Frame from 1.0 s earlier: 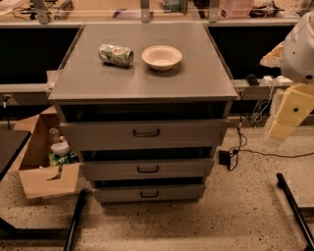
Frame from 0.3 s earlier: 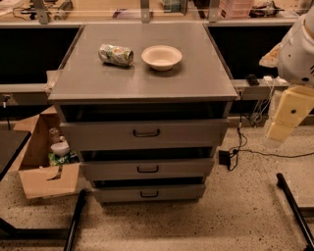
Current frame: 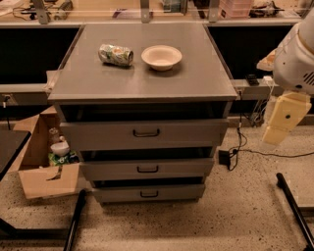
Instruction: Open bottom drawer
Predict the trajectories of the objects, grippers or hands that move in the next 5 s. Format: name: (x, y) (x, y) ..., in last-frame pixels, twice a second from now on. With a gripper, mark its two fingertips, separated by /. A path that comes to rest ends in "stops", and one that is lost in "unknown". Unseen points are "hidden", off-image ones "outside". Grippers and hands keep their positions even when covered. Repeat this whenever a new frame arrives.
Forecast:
robot gripper: (257, 66)/(267, 148) (247, 94)/(256, 172) (225, 130)/(233, 198) (214, 138)/(223, 201) (206, 145)/(215, 204) (197, 153)/(207, 209) (185, 164)/(194, 217) (182, 181)/(188, 231) (185, 194)/(189, 241) (183, 201)/(186, 248) (184, 200)/(189, 244)

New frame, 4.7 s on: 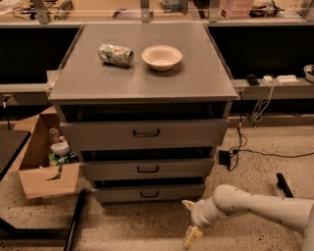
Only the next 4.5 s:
grey drawer with black handle: (149, 191) (149, 191) (149, 191) (149, 191) (149, 191) (149, 191) (149, 192) (149, 202) (149, 207) (149, 205)
robot gripper: (183, 201)/(186, 248) (185, 199)/(190, 242) (185, 193)/(191, 234) (183, 187)/(190, 226) (181, 182)/(187, 219) (180, 182)/(184, 215) (180, 184)/(179, 207) (177, 205)/(178, 212) (177, 215)/(177, 220) (173, 214)/(174, 219)

